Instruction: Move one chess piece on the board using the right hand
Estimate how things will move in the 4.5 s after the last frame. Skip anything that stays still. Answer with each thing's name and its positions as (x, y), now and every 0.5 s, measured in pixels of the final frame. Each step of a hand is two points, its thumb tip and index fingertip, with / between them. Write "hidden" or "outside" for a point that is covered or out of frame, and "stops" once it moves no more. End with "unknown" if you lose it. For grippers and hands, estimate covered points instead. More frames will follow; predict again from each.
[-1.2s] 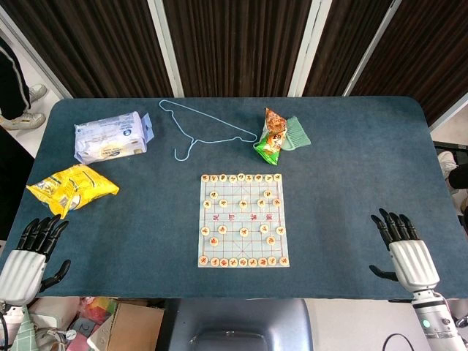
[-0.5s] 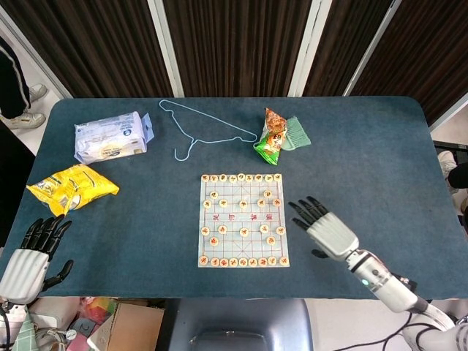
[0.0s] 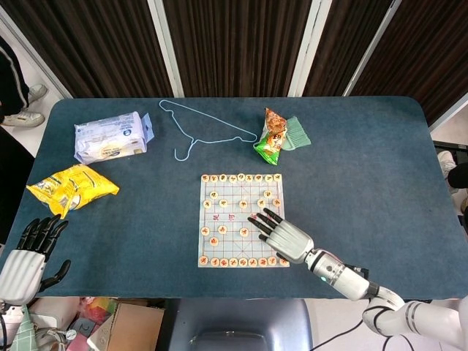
round wooden chess piece: hidden hidden (271, 240) (271, 240) (259, 239) hidden hidden (243, 241) stops
left robot hand: (69, 261)/(67, 222) (67, 261)/(65, 222) (66, 260)/(64, 222) (65, 260)/(63, 221) (64, 259)/(62, 219) (61, 258)/(58, 218) (59, 258)/(56, 218) (58, 258)/(55, 218) (60, 260)/(58, 220) (62, 263)/(62, 223)
right robot hand: (277, 254)/(260, 236) (274, 250)/(258, 233) (273, 247)/(259, 233) (272, 246)/(259, 232) (262, 246)/(249, 232) (250, 247)/(236, 233) (246, 248)/(232, 233) (247, 247)/(230, 230) (290, 252)/(279, 222) (354, 261)/(355, 214)

